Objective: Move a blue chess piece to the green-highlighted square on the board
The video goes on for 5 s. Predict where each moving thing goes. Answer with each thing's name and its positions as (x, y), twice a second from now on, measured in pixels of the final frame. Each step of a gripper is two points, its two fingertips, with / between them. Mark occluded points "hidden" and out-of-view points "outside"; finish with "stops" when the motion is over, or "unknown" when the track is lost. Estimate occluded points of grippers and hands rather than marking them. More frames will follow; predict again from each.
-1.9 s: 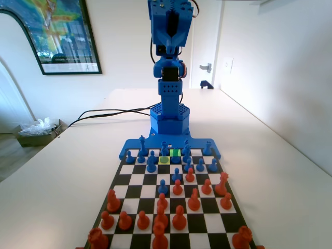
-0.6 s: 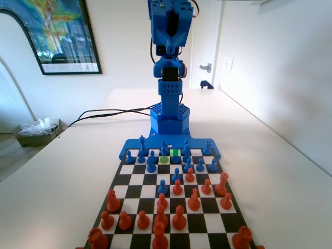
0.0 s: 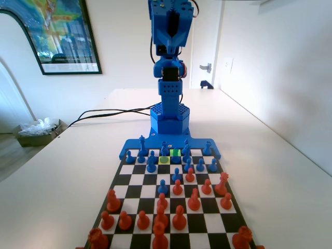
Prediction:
gripper: (167, 67)/(167, 67) (168, 58)/(168, 58) (175, 45)/(175, 45) (170, 64)/(170, 64) (162, 110)/(162, 110) (161, 134)/(161, 134) (157, 144)/(158, 146) (156, 151)/(157, 153) (160, 153)/(161, 155) (160, 155)/(162, 157) (161, 156)/(162, 158)

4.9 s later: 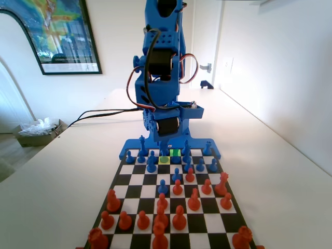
blue chess bishop: (164, 157) (164, 157) (164, 157) (164, 157) (165, 154) (166, 151) (170, 147) (174, 144) (173, 144) (175, 146) (175, 148)
gripper: (161, 155)/(162, 157) (161, 156)/(162, 158) (161, 159)/(162, 161) (161, 160)/(162, 162) (161, 160)/(162, 161) (164, 155)/(165, 155) (168, 150)/(169, 151) (173, 147)/(174, 148) (173, 147)/(174, 147) (174, 151)/(175, 152) (175, 151)/(176, 152)

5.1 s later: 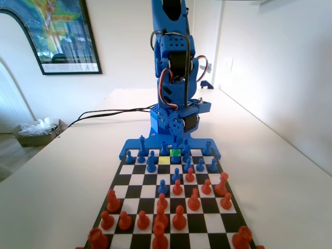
gripper: (175, 151)/(176, 152) (175, 151)/(176, 152) (175, 152)/(176, 153) (174, 152)/(175, 153) (173, 152)/(177, 155) (174, 149)/(178, 152) (178, 138)/(178, 138) (172, 94)/(172, 94) (168, 66)/(168, 66) (166, 67)/(166, 67) (166, 64)/(166, 64)

